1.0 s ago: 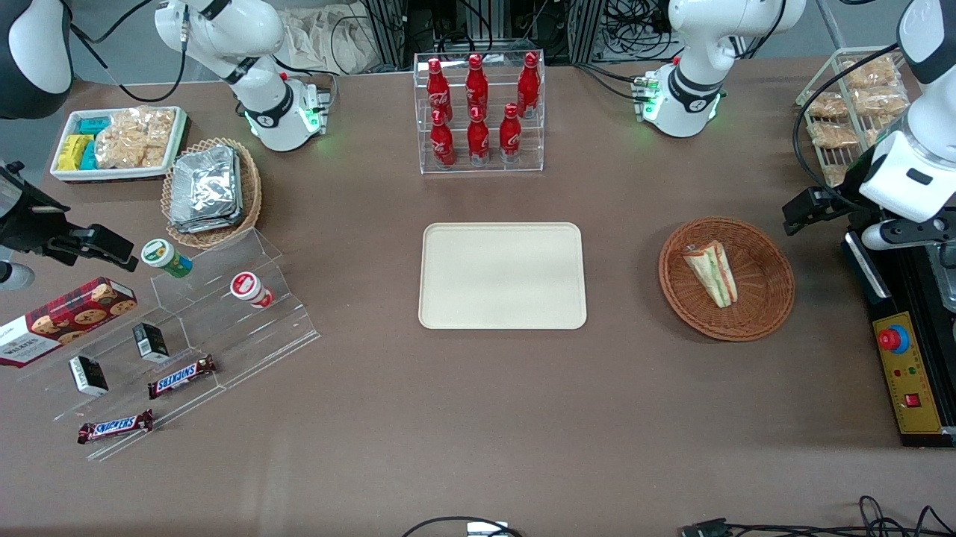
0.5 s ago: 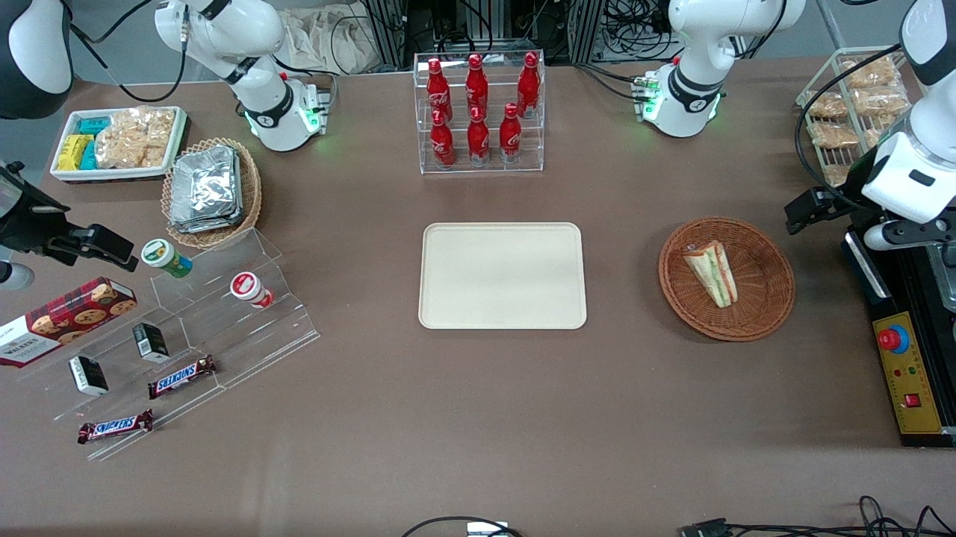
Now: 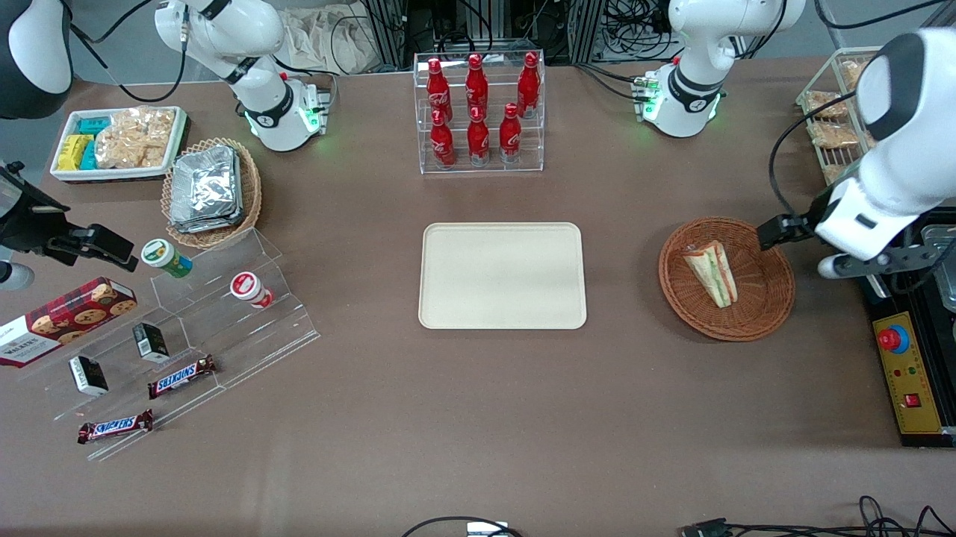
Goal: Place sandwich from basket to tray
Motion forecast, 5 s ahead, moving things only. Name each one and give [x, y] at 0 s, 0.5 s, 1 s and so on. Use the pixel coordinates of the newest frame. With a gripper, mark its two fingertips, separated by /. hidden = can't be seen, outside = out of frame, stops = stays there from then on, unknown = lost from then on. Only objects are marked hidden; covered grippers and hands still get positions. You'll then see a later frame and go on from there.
wrapped triangular sandwich: [713, 273] [713, 273] [713, 273] [713, 272] [713, 272] [740, 260] [805, 237] [697, 240] [600, 255] [564, 277] [556, 285]
gripper: [764, 245]/[819, 238] [716, 268]/[759, 262] [696, 274]/[736, 270] [696, 274]/[732, 269] [705, 274]/[718, 272] [739, 259]/[746, 258] [806, 235]/[815, 234] [707, 234]/[717, 234] [580, 235]/[588, 234] [558, 275]/[565, 275] [549, 282]/[556, 282]

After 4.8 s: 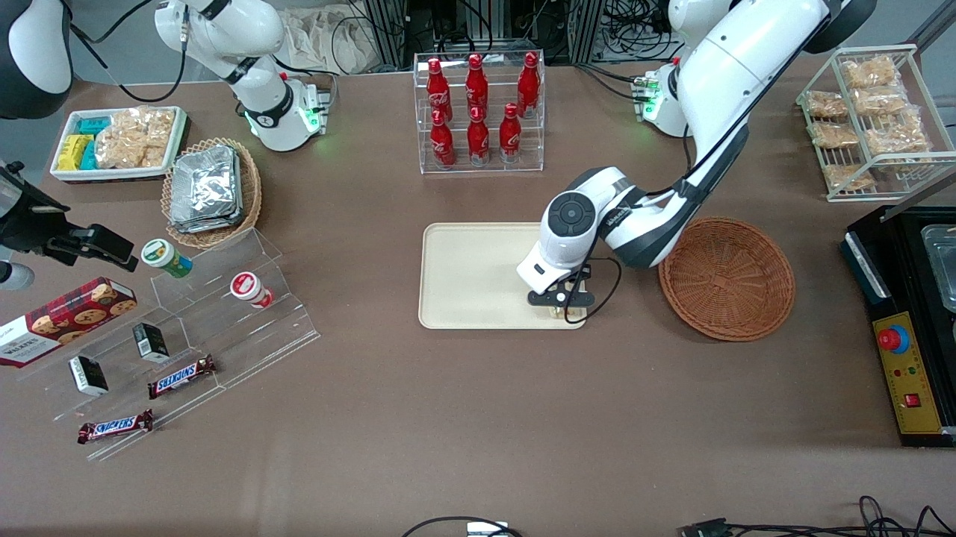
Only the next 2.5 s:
gripper: [552, 282]/[558, 282] [547, 282]/[560, 283] [552, 288]/[593, 286] [596, 273]/[649, 267] [765, 258]/[823, 252] [785, 251]/[843, 243]

